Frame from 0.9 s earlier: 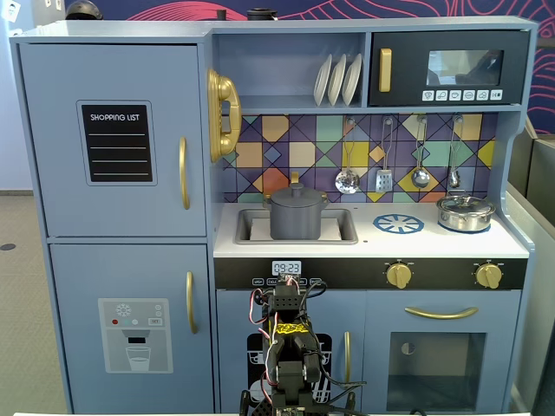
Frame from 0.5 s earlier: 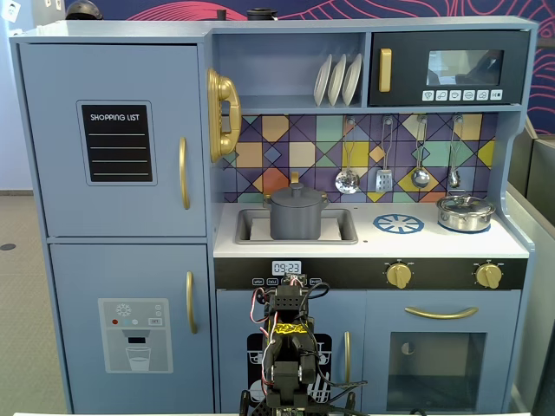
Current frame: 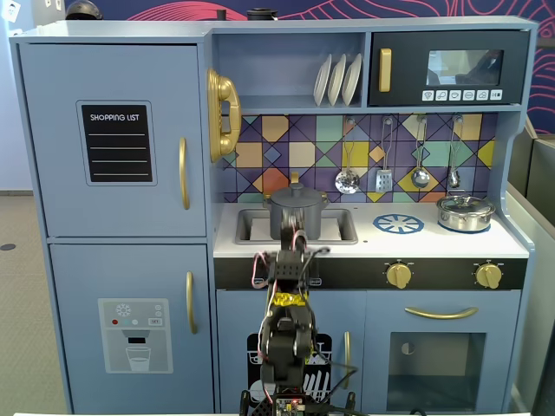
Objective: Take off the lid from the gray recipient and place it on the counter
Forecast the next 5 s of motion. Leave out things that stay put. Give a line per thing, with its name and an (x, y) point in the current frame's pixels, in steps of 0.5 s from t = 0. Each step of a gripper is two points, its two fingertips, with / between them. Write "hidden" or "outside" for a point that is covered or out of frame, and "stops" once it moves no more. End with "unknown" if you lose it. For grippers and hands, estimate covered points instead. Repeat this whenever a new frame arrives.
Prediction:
gray pot lid: (297, 196) (297, 196) (297, 196) (297, 196) (297, 196) (297, 194) (306, 188) (353, 187) (381, 203) (390, 224) (391, 236)
black robot gripper: (289, 237)/(296, 237) (289, 198)/(297, 198) (290, 193)/(302, 192) (290, 189)/(306, 188) (292, 188)/(306, 188) (291, 186)/(301, 186) (300, 179)/(309, 180) (346, 179)/(355, 181) (375, 196)/(385, 198) (386, 217)/(395, 220) (387, 228)/(396, 230)

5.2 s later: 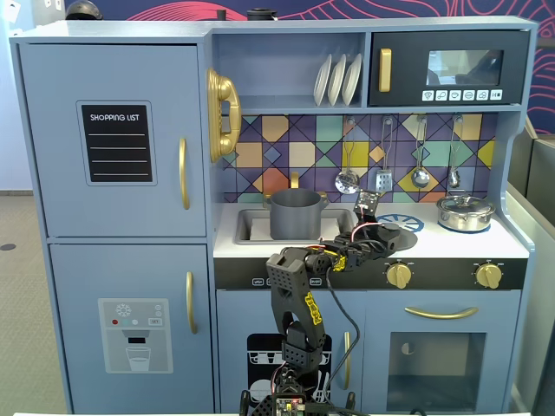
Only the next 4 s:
black robot gripper: (387, 231)/(395, 232) (387, 230)/(400, 232) (387, 229)/(404, 231) (354, 246)/(367, 248) (320, 263)/(331, 264) (287, 281)/(294, 281) (284, 296)/(290, 296) stops

